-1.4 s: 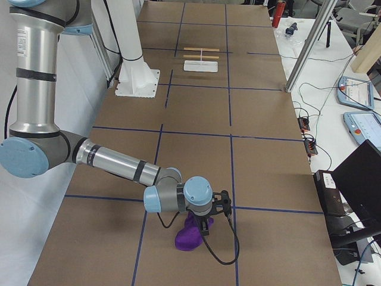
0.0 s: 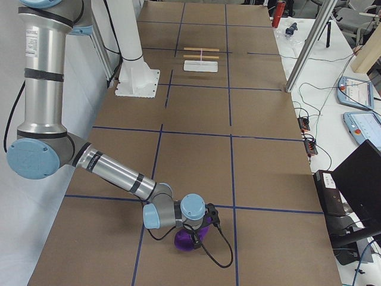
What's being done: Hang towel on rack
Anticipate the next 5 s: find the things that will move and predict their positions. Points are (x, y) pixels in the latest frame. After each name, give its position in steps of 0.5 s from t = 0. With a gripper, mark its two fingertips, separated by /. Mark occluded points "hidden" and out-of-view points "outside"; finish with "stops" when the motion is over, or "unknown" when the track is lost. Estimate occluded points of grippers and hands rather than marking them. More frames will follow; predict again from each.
purple towel: (193, 230) (193, 230) (205, 217) (219, 202) (233, 171) (246, 117) (246, 77) (232, 54) (222, 46) (213, 41) (209, 38)
robot's left gripper: outside outside outside outside outside outside outside (237, 2)/outside (235, 15)/(238, 8) (227, 30)/(232, 23) (219, 34)/(225, 27)
robot's right gripper: (188, 222)/(195, 242) (188, 222)/(194, 241) (194, 225)/(196, 228) (208, 210)/(209, 213) (239, 170)/(241, 173) (255, 115)/(257, 118) (245, 72)/(246, 74) (231, 53)/(232, 55) (217, 43)/(218, 45) (210, 40)/(211, 42) (208, 40)/(209, 41)

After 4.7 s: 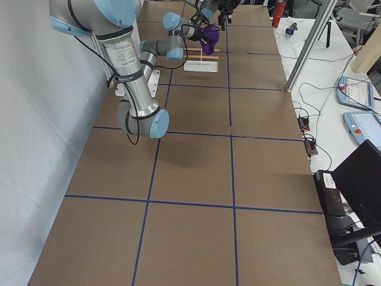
purple towel: (210, 39) (209, 37) (208, 36) (208, 36) (208, 36) (208, 35) (207, 45) (206, 55) (211, 51) (210, 44) (206, 44)
robot's left gripper: (224, 32)/(230, 25) (217, 35)/(223, 28) (213, 34)/(219, 27) (212, 35)/(218, 29) (214, 33)/(215, 32) (214, 32)/(214, 32) (214, 32)/(215, 32) (215, 31)/(215, 31) (215, 26)/(215, 25) (215, 17)/(215, 17) (213, 13)/(213, 13)
robot's right gripper: (209, 40)/(210, 42) (207, 39)/(209, 40) (207, 38)/(208, 39) (207, 37)/(209, 39) (207, 37)/(209, 39) (206, 36)/(208, 38) (201, 32)/(209, 43) (192, 42)/(200, 53) (195, 62)/(204, 74) (212, 100)/(222, 113) (209, 137)/(217, 151)

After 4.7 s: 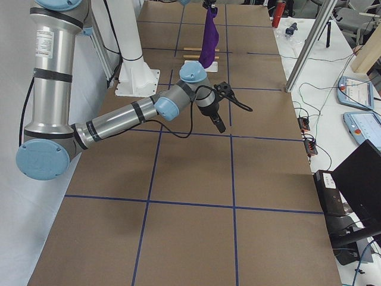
purple towel: (209, 42) (205, 46) (201, 50) (197, 55) (200, 53) (202, 53) (202, 56) (202, 58) stops
robot's left gripper: (214, 15)/(214, 14) (211, 16)/(211, 16) (203, 28)/(203, 28) (201, 30)/(201, 30) (206, 26)/(207, 26) (208, 29)/(208, 29) (206, 33)/(208, 36) (206, 25)/(210, 34) (215, 14)/(217, 25) (225, 4)/(223, 15) outside/(228, 4)
robot's right gripper: (213, 117)/(222, 131) (206, 144)/(214, 159) (207, 157)/(213, 172) (207, 164)/(212, 180) (208, 162)/(212, 179) (210, 159)/(213, 176) (211, 156)/(214, 173) (211, 156)/(215, 173) (211, 156)/(215, 173) (210, 156)/(213, 174) (209, 157)/(212, 175)

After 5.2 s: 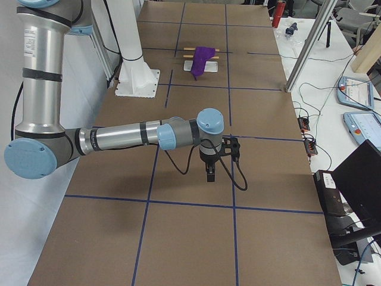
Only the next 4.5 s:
robot's left gripper: outside outside outside outside outside outside outside stops
robot's right gripper: (209, 160)/(210, 179) (208, 175)/(208, 196) (206, 182)/(207, 204) stops

